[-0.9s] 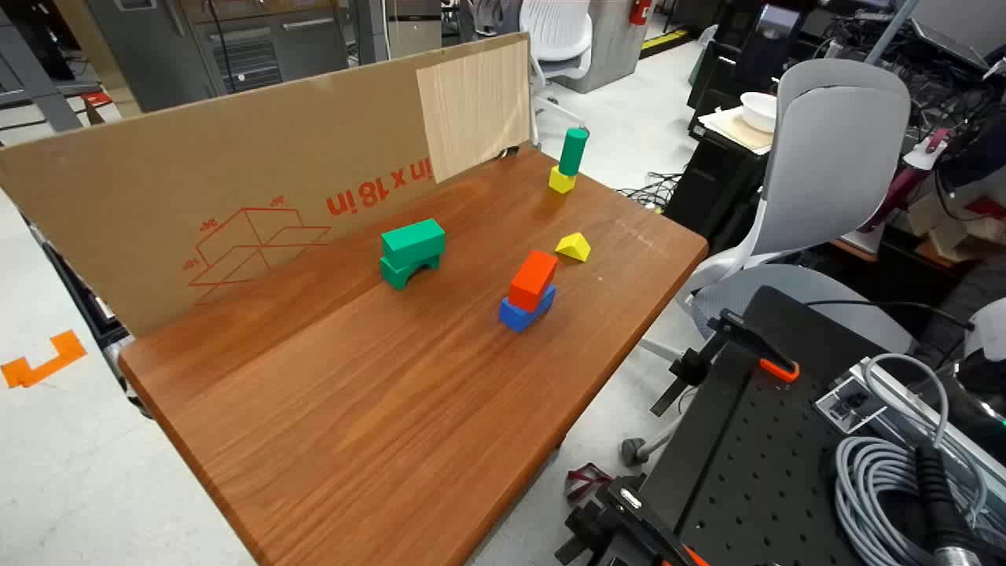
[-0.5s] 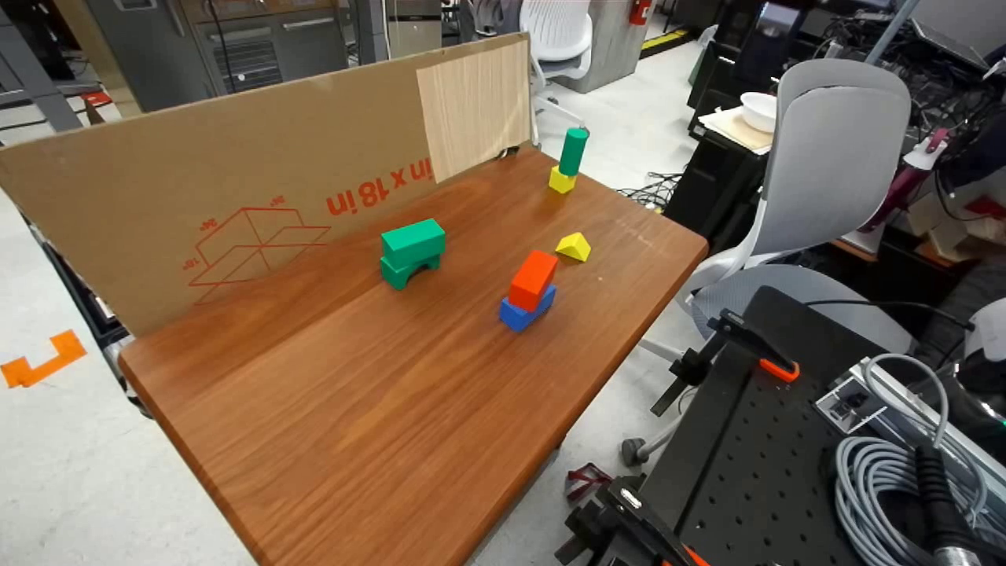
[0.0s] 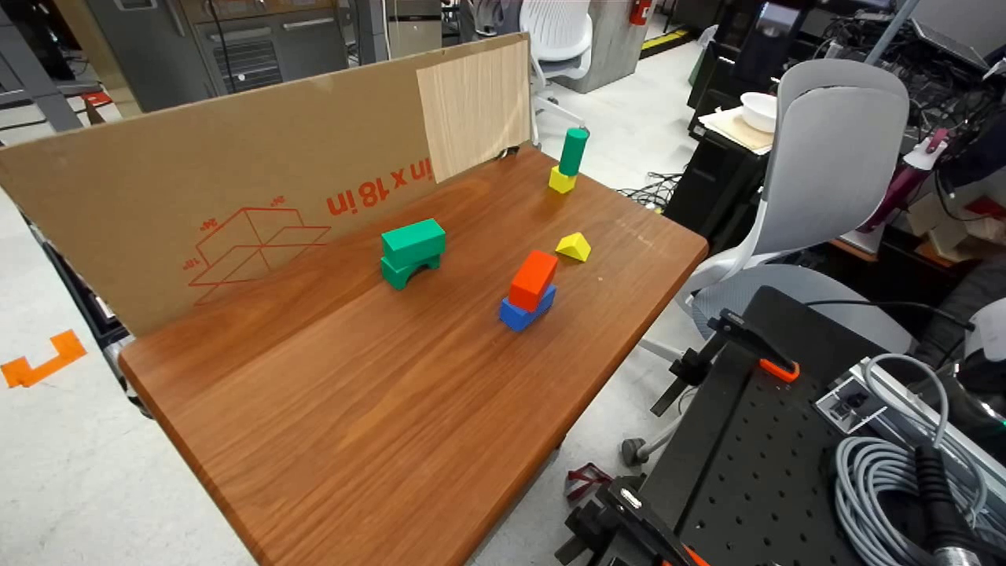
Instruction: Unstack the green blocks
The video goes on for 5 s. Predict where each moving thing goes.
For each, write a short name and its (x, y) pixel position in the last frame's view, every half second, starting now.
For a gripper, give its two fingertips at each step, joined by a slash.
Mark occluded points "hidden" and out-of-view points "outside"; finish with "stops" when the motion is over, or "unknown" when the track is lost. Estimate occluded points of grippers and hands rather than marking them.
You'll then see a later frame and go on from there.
gripper: (765, 64)/(750, 82) (734, 98)/(708, 125) (609, 189)/(550, 230) (526, 213)/(457, 252) (461, 212)/(387, 246) (432, 216)/(356, 248) (439, 211)/(362, 242) (449, 203)/(374, 232) (456, 219)/(384, 249) (448, 234)/(397, 257) (441, 234)/(390, 256)

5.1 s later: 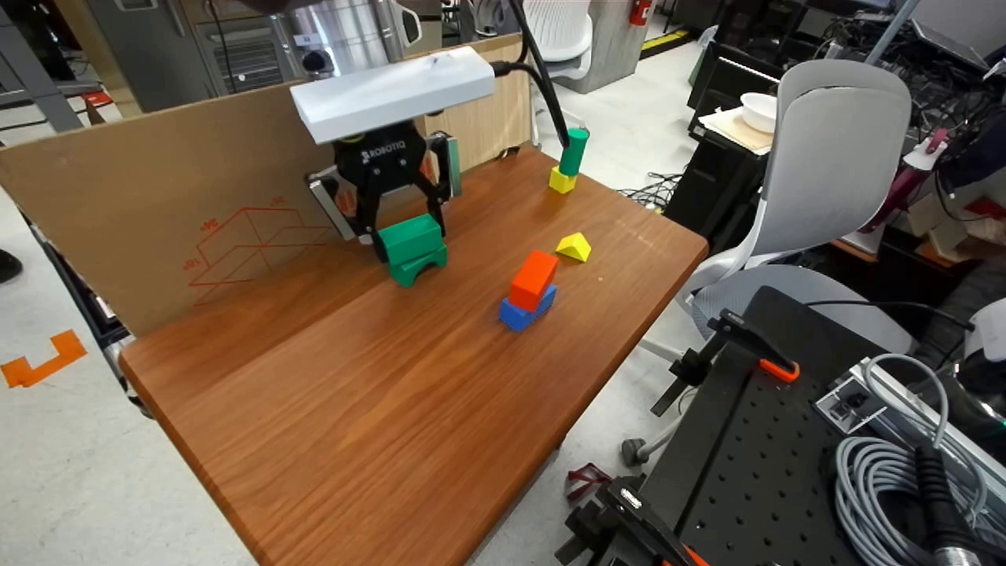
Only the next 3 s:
green rectangular block: (410, 239) (404, 267) (407, 346) (403, 390) stops
gripper: (438, 234)/(388, 256) (432, 240)/(380, 270) (435, 351)/(391, 401) (430, 362)/(382, 427) (426, 311)/(362, 385) (477, 168)/(406, 216) unknown

